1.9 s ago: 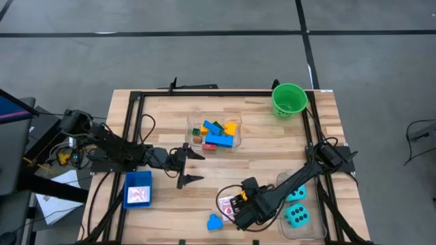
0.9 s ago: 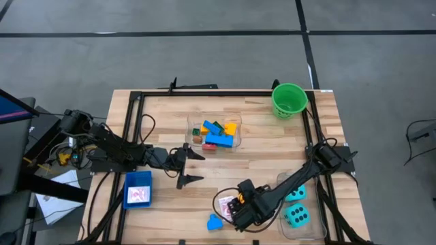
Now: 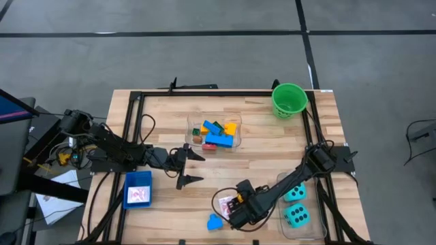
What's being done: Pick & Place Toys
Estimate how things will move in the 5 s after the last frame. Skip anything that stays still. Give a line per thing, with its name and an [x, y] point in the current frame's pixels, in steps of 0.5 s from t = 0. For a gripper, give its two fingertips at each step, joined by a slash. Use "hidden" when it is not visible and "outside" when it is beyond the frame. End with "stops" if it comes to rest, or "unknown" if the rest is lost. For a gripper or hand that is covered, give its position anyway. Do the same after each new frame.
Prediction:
yellow toy block: [243, 199] [243, 199] [243, 199] [243, 198] [242, 193] [234, 170] hidden hidden hidden hidden hidden
robot's right gripper: [239, 199]/[253, 193] [240, 200]/[253, 194] [240, 201]/[253, 195] [241, 201]/[251, 196] [237, 192]/[248, 187] [228, 169]/[238, 163] [221, 145]/[230, 137] [222, 130]/[232, 125] stops

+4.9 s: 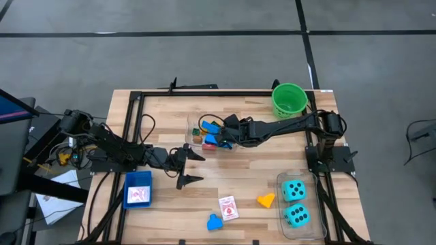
robot's right gripper: [223, 131]/[235, 124] [221, 134]/[234, 125] [222, 165]/[233, 155] [227, 192]/[237, 180] [243, 205]/[253, 193] [253, 209]/[260, 196] [257, 207]/[263, 193] stops

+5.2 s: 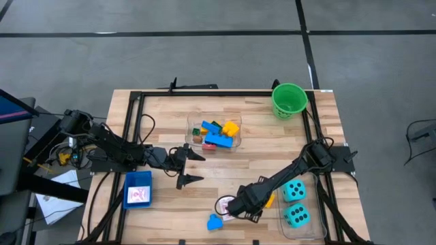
orange-yellow sloped toy block: [267, 200] [267, 201] [267, 202] [267, 207] [268, 214] [268, 215] [268, 215] hidden hidden hidden hidden
robot's right gripper: [260, 207]/[264, 195] [260, 206]/[263, 199] [260, 204]/[261, 202] [259, 203]/[260, 203] [258, 204]/[258, 203] [257, 204]/[258, 201] [263, 213]/[268, 205] [266, 219]/[271, 213] [267, 220]/[271, 213] [268, 223]/[273, 216] [268, 223]/[272, 217]

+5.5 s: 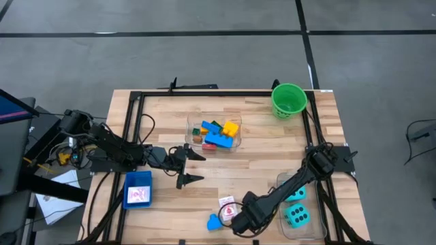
orange-yellow sloped toy block: hidden hidden hidden hidden [276, 219] [266, 204] [254, 185] [232, 155] [218, 137] [212, 130] hidden
robot's right gripper: [267, 214]/[272, 207] [267, 216]/[272, 209] [267, 219]/[272, 212] [267, 220]/[271, 214] [269, 218]/[270, 217] [265, 216]/[265, 216] [245, 188]/[245, 188] [227, 159]/[227, 159] [209, 139]/[209, 139] [198, 135]/[198, 135] [198, 135]/[198, 135]

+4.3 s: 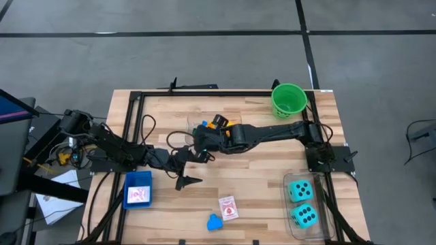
orange-yellow sloped toy block: [212, 130] hidden hidden hidden [198, 135] stops
robot's right gripper: [202, 134]/[202, 134] [198, 132]/[198, 132] [201, 135]/[201, 135] [201, 132]/[201, 131] [195, 133]/[196, 122] [212, 125]/[213, 111] [234, 114]/[235, 96] [252, 126]/[254, 113] [257, 144]/[259, 133] [255, 158]/[255, 148] [251, 179]/[248, 168]

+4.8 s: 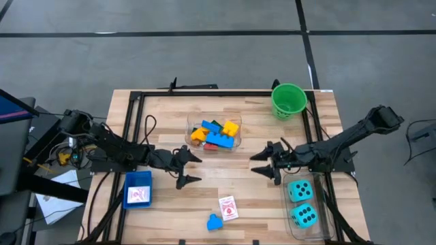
blue rounded toy block: [215, 223] [215, 223] [215, 223] [215, 223] [215, 221] [215, 215] [205, 197] [202, 193] stops
robot's left gripper: [202, 162]/[201, 179] [200, 174]/[196, 192] [203, 185]/[198, 204] [219, 214]/[210, 229] [222, 215]/[214, 230] [218, 204]/[211, 218] [208, 185]/[203, 200] [202, 185]/[199, 204] [204, 184]/[203, 203] stops
robot's right gripper: [251, 170]/[250, 159] [251, 186]/[249, 173] [253, 183]/[250, 171] [254, 185]/[251, 172] [256, 188]/[252, 175] stops

